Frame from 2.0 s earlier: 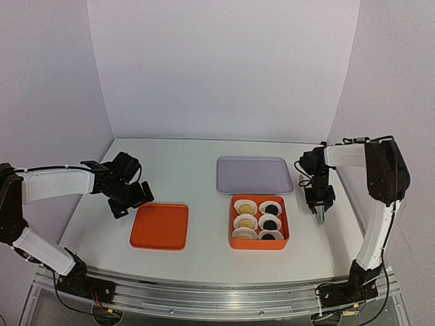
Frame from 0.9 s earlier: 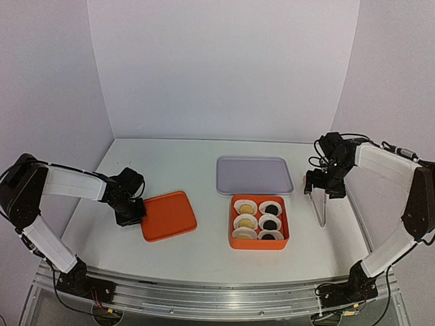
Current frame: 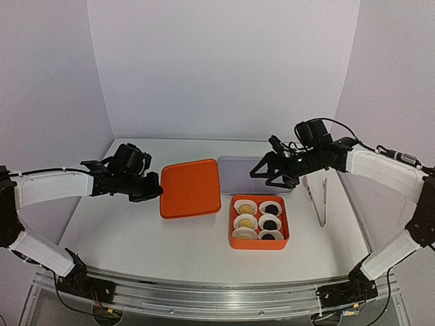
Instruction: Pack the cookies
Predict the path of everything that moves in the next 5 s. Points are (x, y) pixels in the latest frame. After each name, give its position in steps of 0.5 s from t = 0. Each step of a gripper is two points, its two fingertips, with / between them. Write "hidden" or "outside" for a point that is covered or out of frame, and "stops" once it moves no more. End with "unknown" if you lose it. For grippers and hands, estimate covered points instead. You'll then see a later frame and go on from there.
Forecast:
orange square lid: (191, 188) (203, 180) (216, 171) (228, 162) (222, 161) (224, 153) (223, 150) (217, 154) (214, 156) stops
robot's left gripper: (161, 191)/(162, 191) (177, 183)/(177, 183) (179, 181)/(180, 181) (171, 164)/(191, 151) (194, 145)/(207, 123) (184, 153)/(198, 131) (197, 154)/(205, 138) (204, 150)/(204, 147) (202, 155)/(203, 154) (199, 158)/(199, 158) (196, 158)/(195, 156)
robot's right gripper: (252, 174)/(267, 182) (224, 176)/(238, 183) (223, 176)/(224, 176) (243, 165)/(244, 164) (231, 158)/(232, 156) (232, 149)/(233, 147) (226, 153)/(226, 151) (221, 168)/(227, 155) (221, 201)/(237, 174) (241, 173)/(255, 175) (240, 158)/(248, 168)

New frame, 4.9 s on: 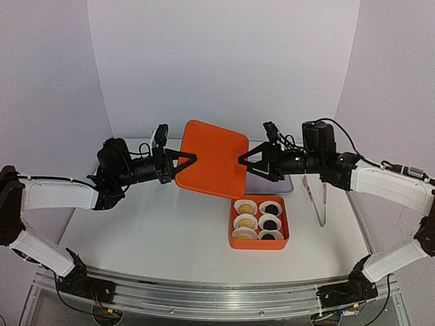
orange square lid: (212, 160) (214, 153) (217, 153) (220, 155) (260, 185) (271, 208) (267, 210) (262, 210) stops
robot's left gripper: (196, 159)/(196, 158) (194, 153)/(194, 152) (196, 154)/(196, 153) (197, 161)/(196, 148) (179, 179)/(194, 165) (203, 196)/(220, 185) (212, 200)/(229, 190) (216, 204)/(233, 194) (221, 208)/(238, 198) stops
robot's right gripper: (239, 160)/(247, 169) (244, 161)/(253, 170) (233, 150)/(236, 161) (235, 145)/(235, 146) (272, 174)/(272, 176) (283, 199)/(283, 201) (276, 199)/(276, 201) (271, 198)/(271, 200) (270, 199)/(271, 201) (271, 199)/(272, 203) (272, 202)/(272, 204)

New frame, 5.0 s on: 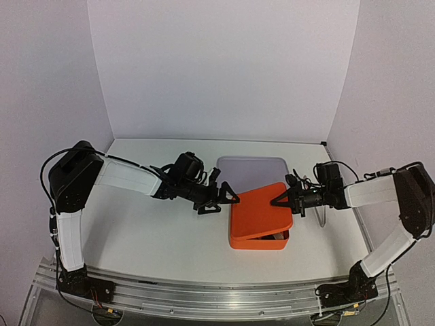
robot's left gripper: (220, 209)/(238, 201) (222, 209)/(240, 200) (222, 209)/(240, 200) (223, 211)/(240, 203) (225, 211)/(239, 204) (226, 213)/(239, 207) (227, 213)/(240, 207) (230, 213)/(243, 207) (232, 209)/(247, 204) (232, 213)/(248, 208) (228, 213)/(247, 208)
robot's right gripper: (272, 203)/(272, 204) (271, 203)/(272, 204) (270, 194)/(271, 195) (266, 197)/(267, 198) (268, 202)/(269, 205) (272, 201)/(274, 209) (282, 208)/(289, 217) (287, 211)/(296, 219) (283, 212)/(293, 221) (279, 214)/(289, 222) (279, 214)/(289, 222)

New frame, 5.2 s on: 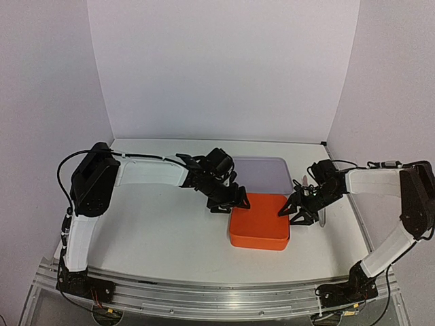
robot's left gripper: (230, 212)/(249, 207) (233, 210)/(252, 206) (234, 211)/(252, 208) (233, 214)/(251, 211) (232, 215)/(249, 213) (230, 214)/(248, 214) (232, 215)/(249, 215) (232, 217)/(251, 217) (231, 222)/(251, 221) (231, 221)/(249, 219) (229, 220)/(246, 217)
robot's right gripper: (279, 214)/(289, 222) (279, 214)/(289, 222) (281, 216)/(289, 222) (282, 218)/(287, 222) (280, 220)/(285, 224) (275, 224)/(282, 230) (272, 224)/(283, 233) stops

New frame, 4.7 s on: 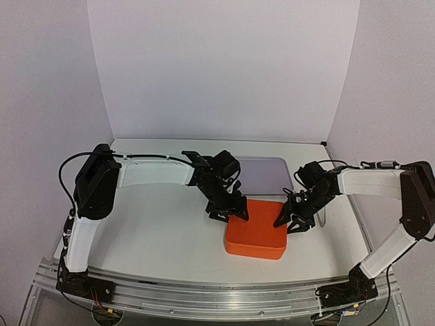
robot's left gripper: (230, 221)/(248, 219) (229, 220)/(245, 217) (229, 221)/(239, 221) (226, 225)/(239, 224) (224, 224)/(245, 224) (213, 226)/(240, 225) (221, 234)/(244, 229) (224, 240)/(241, 236) (224, 235)/(236, 231) (222, 231)/(233, 228) (222, 234)/(230, 230)
robot's right gripper: (275, 225)/(286, 232) (275, 225)/(285, 230) (275, 225)/(284, 230) (275, 227)/(283, 232) (275, 227)/(285, 234) (278, 226)/(290, 234) (277, 232)/(289, 241) (276, 237)/(287, 244) (273, 238)/(282, 245) (272, 239)/(279, 245) (272, 242)/(278, 248)

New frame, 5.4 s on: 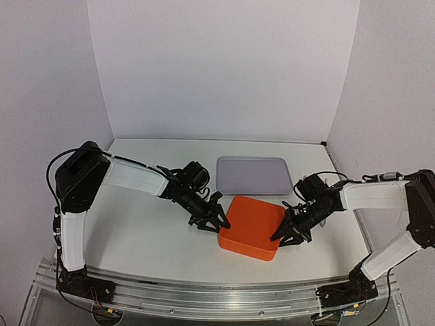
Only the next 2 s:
orange square lid: (252, 223) (252, 222) (252, 221) (254, 215) (254, 214)
robot's left gripper: (220, 236)/(228, 232) (221, 234)/(228, 231) (222, 232)/(229, 229) (226, 230)/(232, 228) (220, 227)/(240, 225)
robot's right gripper: (272, 242)/(278, 247) (272, 241)/(277, 246) (274, 237)/(280, 241) (277, 226)/(284, 229) (277, 222)/(287, 228)

